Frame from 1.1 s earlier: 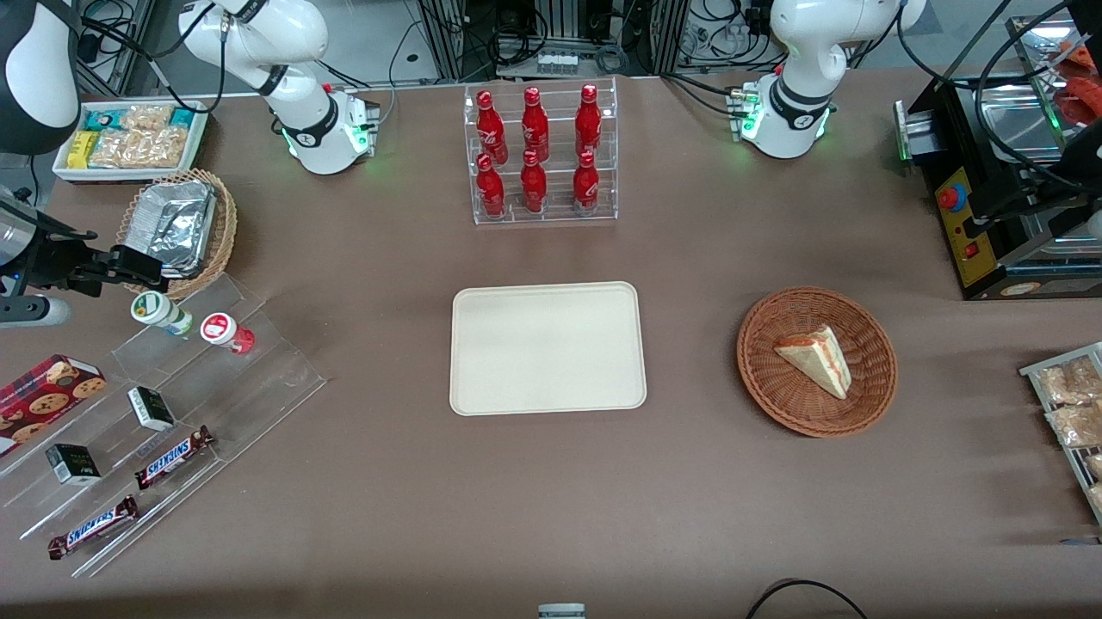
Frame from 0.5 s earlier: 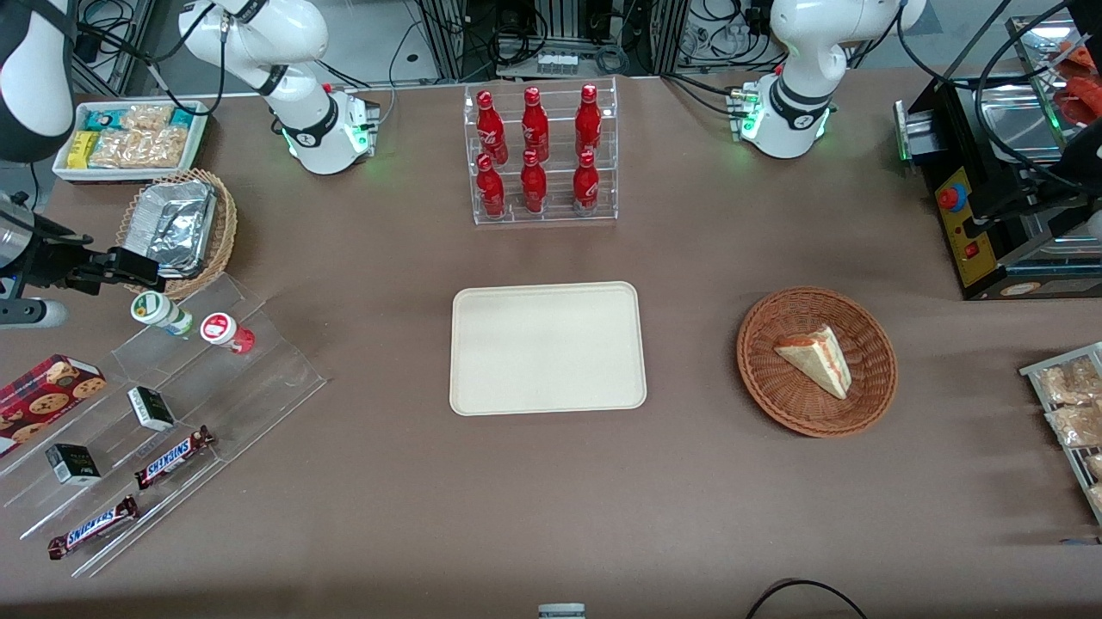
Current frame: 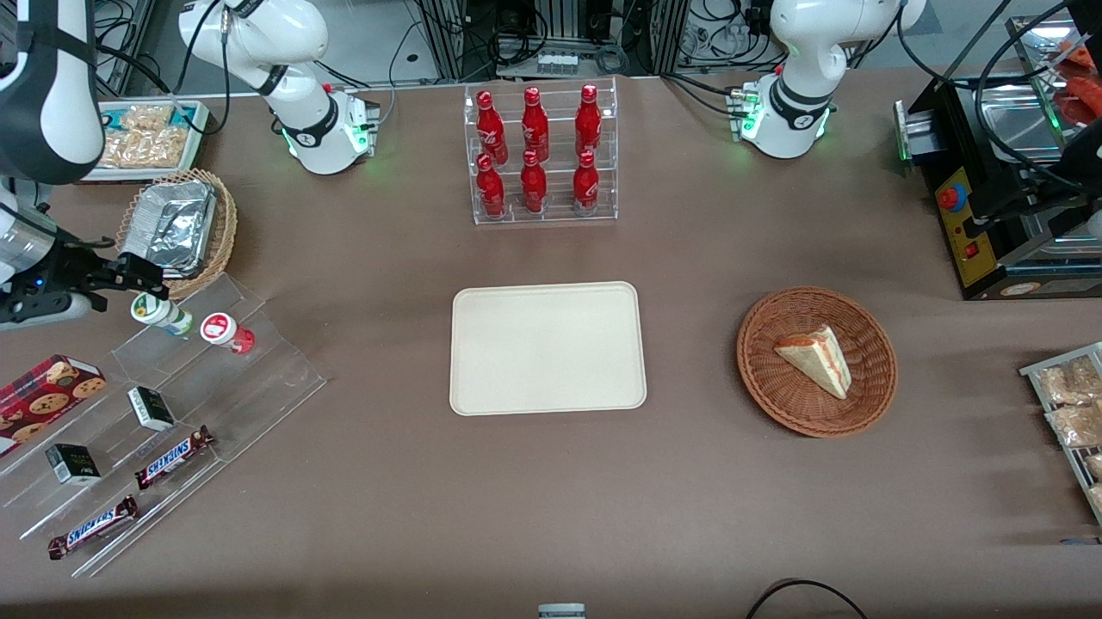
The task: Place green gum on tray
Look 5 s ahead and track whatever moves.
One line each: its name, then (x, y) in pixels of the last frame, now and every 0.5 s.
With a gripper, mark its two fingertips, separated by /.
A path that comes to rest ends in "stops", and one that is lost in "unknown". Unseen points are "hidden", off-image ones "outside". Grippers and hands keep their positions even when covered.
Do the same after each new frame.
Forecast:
green gum bottle: (162, 313) (162, 313) (162, 313) (160, 313) (157, 312) (153, 311) (208, 309) (303, 305) (399, 301) hidden hidden
gripper: (109, 306)/(166, 296) (112, 314)/(165, 291) (121, 317)/(172, 292) (121, 318)/(171, 294) (127, 318)/(174, 295) (137, 319)/(168, 303) (118, 310)/(152, 292) (215, 309)/(250, 293) (374, 295)/(409, 289) (488, 325)/(521, 323) (523, 345)/(552, 345)

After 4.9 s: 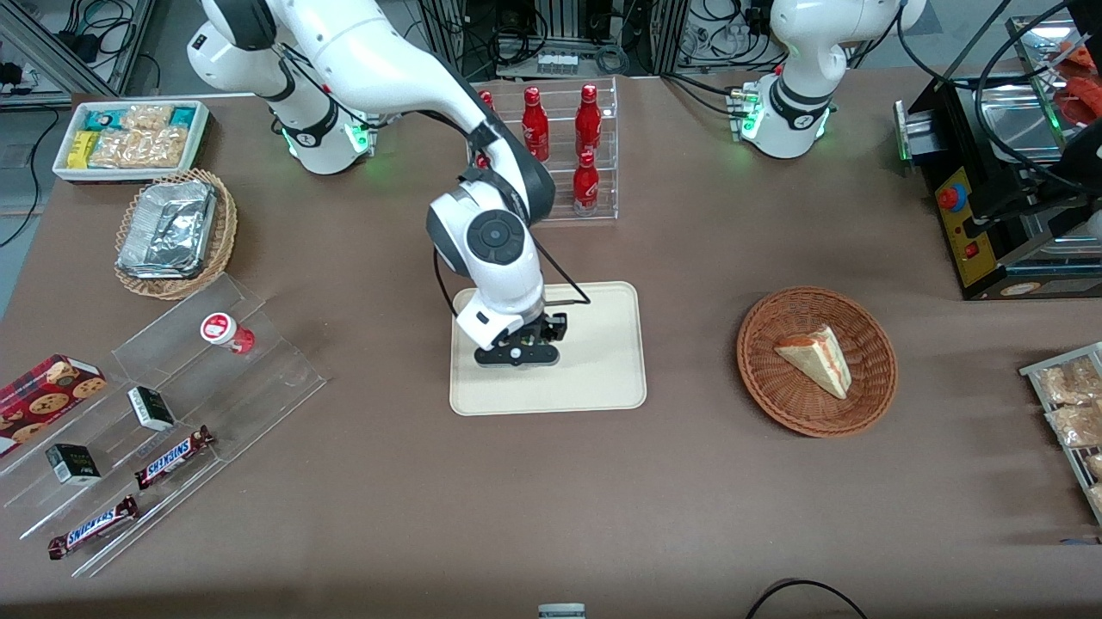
gripper: (517, 344)/(547, 344) (525, 342)/(553, 342) (528, 338)/(556, 339) (526, 335)/(561, 336) (496, 329)/(544, 333) (383, 299)/(437, 303) (233, 277)/(293, 279) (145, 273)/(204, 278) (125, 273)/(182, 276) (137, 271)/(196, 271) (132, 271)/(191, 271)

